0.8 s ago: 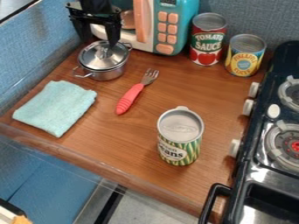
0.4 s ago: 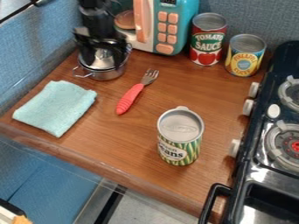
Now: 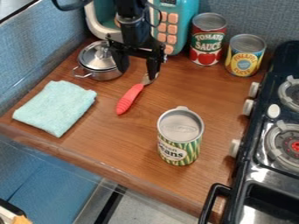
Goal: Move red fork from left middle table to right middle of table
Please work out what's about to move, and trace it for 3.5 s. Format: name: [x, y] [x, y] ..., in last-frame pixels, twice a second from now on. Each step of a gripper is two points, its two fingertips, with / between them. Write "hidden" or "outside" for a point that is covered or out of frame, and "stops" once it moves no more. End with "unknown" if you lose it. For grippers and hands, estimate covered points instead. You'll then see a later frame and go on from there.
red-handled fork: [136, 93] [135, 92] [135, 92] [140, 90] [170, 82] [188, 82] [198, 89] [206, 94]
black robot gripper: [122, 72]/[152, 79] [123, 81]/[147, 87] [123, 90]/[143, 96] [130, 96]/[145, 101] [161, 88]/[176, 93] [177, 86]/[196, 92] [183, 89]/[208, 95] [188, 92]/[218, 98]

